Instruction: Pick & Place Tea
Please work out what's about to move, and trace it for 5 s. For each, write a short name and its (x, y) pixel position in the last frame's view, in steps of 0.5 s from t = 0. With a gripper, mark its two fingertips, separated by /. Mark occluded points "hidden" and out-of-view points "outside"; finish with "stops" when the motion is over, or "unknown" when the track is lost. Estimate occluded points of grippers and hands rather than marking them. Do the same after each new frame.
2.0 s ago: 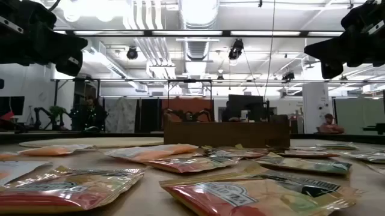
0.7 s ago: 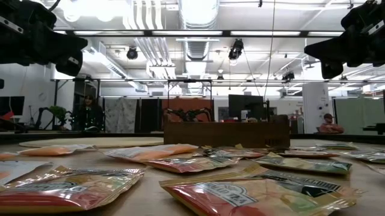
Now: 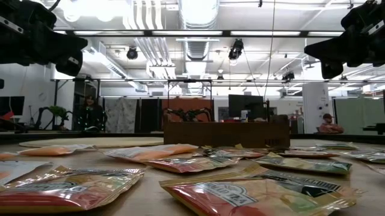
robot's right gripper: (305, 51)/(305, 52) (305, 51)/(305, 52) (308, 17)/(307, 17) outside outside outside outside outside (270, 42)/(270, 42) (283, 70)/(283, 70) (311, 87)/(310, 87)

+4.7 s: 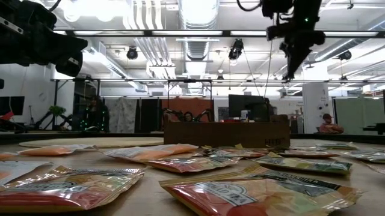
green and yellow tea packet: (336, 146) (336, 146) (336, 146) (336, 146) (336, 146) (336, 146) (337, 146) (338, 145) (331, 136) (298, 100) (270, 87)
robot's right gripper: (291, 77)/(290, 77) (324, 92)/(322, 93) (331, 99)/(324, 106) (339, 120)/(331, 123) (344, 131)/(336, 133) (324, 129)/(326, 130) (332, 143)/(333, 141) (337, 148)/(337, 147) (334, 147)/(334, 147) (306, 108)/(306, 108) (266, 81)/(266, 81)

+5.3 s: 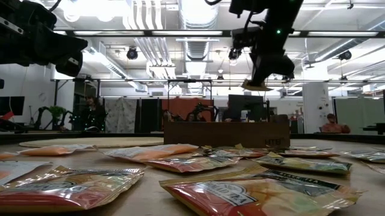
green and yellow tea packet: (256, 86) (251, 94) (259, 100) (258, 100) (260, 107) (260, 119) (259, 125) stops
robot's right gripper: (253, 87)/(253, 87) (250, 93)/(250, 93) (257, 99)/(257, 99) (255, 100)/(255, 100) (257, 102)/(257, 101) (261, 107)/(260, 101) (254, 91)/(253, 86) (265, 73)/(263, 71) (314, 91)/(310, 91) outside/(368, 108) outside/(383, 129)

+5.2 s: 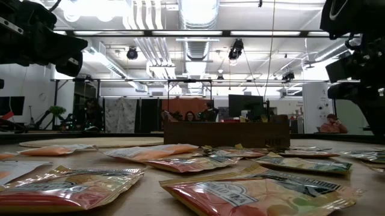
green and yellow tea packet: hidden hidden hidden hidden (323, 110) (271, 99) (265, 107) (259, 115) (258, 119) (258, 122) (258, 125)
robot's right gripper: outside/(384, 137) outside outside (378, 141)/(378, 141) (298, 96)/(298, 96) (257, 92)/(257, 92) (251, 103)/(251, 103) (251, 107)/(251, 107) (252, 112)/(251, 108) (252, 94)/(250, 88) (286, 83)/(282, 79)

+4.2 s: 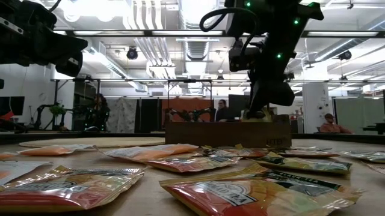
robot's right gripper: (252, 111)/(250, 105) (261, 82)/(259, 77) (294, 84)/(288, 81) (329, 93)/(317, 93) (376, 102)/(355, 106) (381, 129)/(360, 131) (377, 146)/(360, 146) (370, 155)/(355, 153) (363, 147)/(349, 146) (370, 152)/(353, 152) (370, 144)/(353, 146)

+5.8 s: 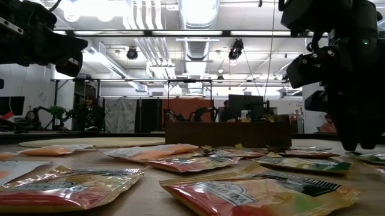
green foil tea packet: (373, 157) (374, 158) (375, 158) (376, 157) (377, 157) (377, 157) (377, 158) (378, 158) (377, 156) (372, 151) (360, 136)
robot's right gripper: (367, 149)/(351, 150) (367, 155)/(353, 155) (365, 157)/(365, 157) (361, 150)/(361, 150) (371, 120)/(363, 122) outside/(363, 135) outside/(362, 152) outside/(371, 154) outside/(373, 160) (380, 157)/(380, 157) (328, 119)/(328, 119)

